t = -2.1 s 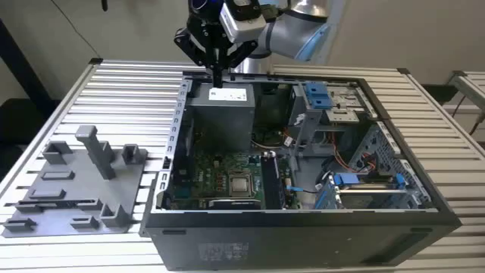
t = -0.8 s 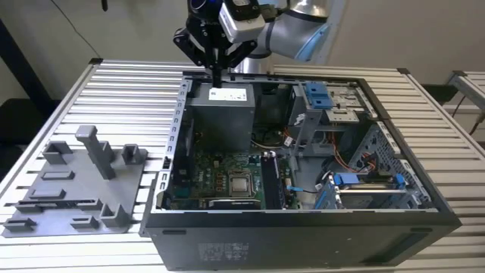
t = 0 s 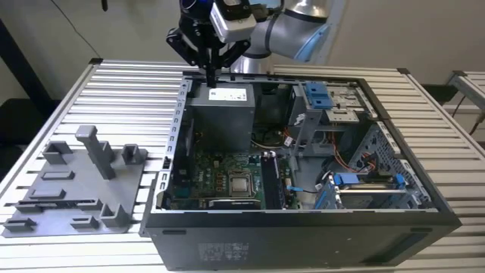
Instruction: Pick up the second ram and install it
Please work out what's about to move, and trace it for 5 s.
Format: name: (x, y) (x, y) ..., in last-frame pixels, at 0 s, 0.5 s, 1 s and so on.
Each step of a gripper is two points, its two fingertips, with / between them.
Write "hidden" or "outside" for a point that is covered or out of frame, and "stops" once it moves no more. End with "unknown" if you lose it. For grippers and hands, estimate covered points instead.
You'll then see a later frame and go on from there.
gripper: (210, 84)/(210, 84) (206, 84)/(206, 84) (202, 84)/(201, 84) (196, 85)/(196, 84) (189, 85)/(189, 85) (182, 85)/(181, 85) (174, 85)/(174, 85) (167, 85)/(166, 85) (161, 85)/(161, 85) (154, 85)/(154, 85) (147, 85)/(147, 85)

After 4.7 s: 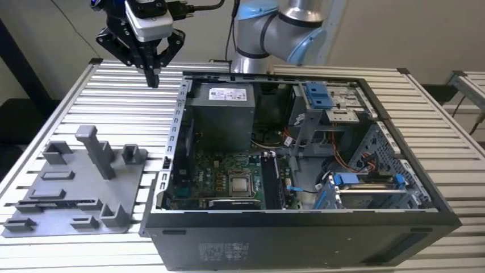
gripper: (152, 85)/(151, 85) (144, 85)/(144, 85) (136, 85)/(135, 85) (127, 85)/(127, 85) (119, 85)/(119, 85) (110, 86)/(110, 86) (102, 86)/(101, 86) (93, 86)/(92, 86) (84, 86)/(83, 86) (74, 86)/(74, 86) (65, 86)/(64, 86)

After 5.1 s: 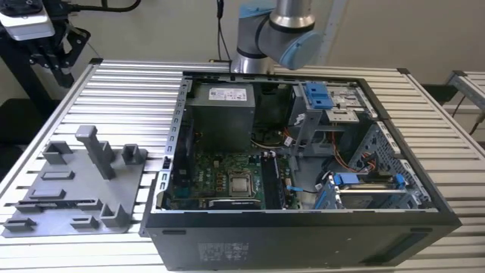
gripper: (63, 86)/(62, 86) (55, 86)/(55, 86) (55, 86)/(54, 86) (53, 88)/(52, 88) (49, 93)/(49, 93) (46, 97)/(45, 97) (40, 102)/(39, 102) (33, 108)/(33, 108) (27, 114)/(27, 114) (23, 122)/(22, 122) (19, 130)/(19, 130)

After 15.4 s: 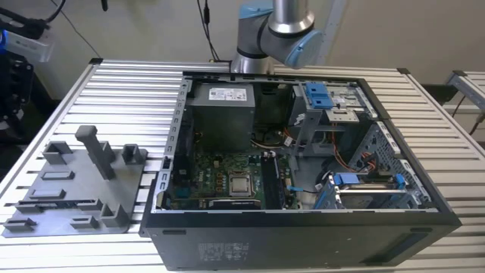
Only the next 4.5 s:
gripper: (16, 138)/(15, 139) (17, 139)/(16, 139) (18, 139)/(17, 140) (18, 140)/(18, 140) (18, 140)/(18, 140) (19, 139)/(17, 142) (23, 134)/(12, 146) (24, 134)/(12, 147) (27, 137)/(15, 150) (29, 141)/(18, 154)

